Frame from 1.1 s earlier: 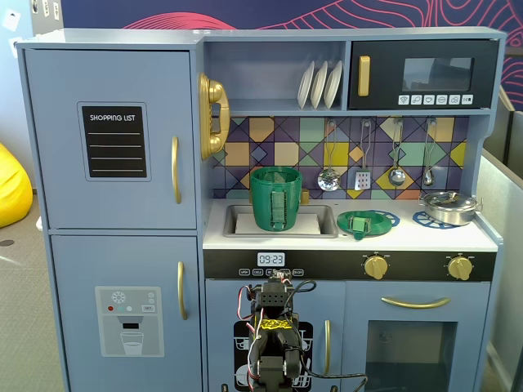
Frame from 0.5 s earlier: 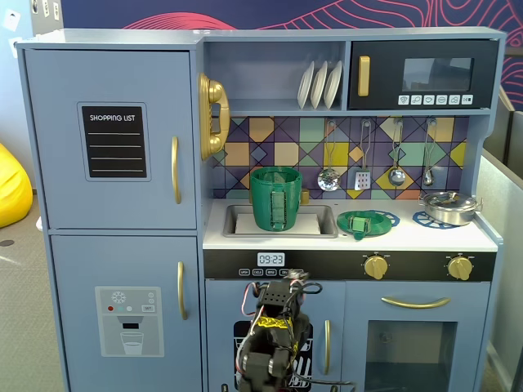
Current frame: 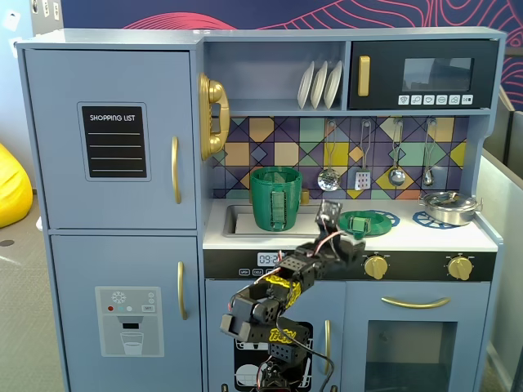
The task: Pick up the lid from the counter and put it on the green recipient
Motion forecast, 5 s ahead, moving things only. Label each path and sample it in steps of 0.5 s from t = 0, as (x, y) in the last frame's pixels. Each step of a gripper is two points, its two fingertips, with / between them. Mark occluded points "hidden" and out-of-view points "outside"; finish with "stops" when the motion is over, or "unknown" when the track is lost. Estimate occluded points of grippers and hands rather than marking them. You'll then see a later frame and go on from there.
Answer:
green round lid: (364, 224) (364, 224) (364, 224) (362, 211) (336, 183) (290, 158) (278, 170) (275, 173) stops
black robot gripper: (338, 236)/(358, 239) (345, 231)/(361, 233) (353, 226)/(364, 227) (353, 209)/(363, 210) (329, 179)/(339, 180) (285, 154)/(294, 154) (277, 166)/(287, 166) (274, 171)/(286, 171) (270, 171)/(293, 171) (272, 181)/(293, 181) (274, 247)/(285, 247)

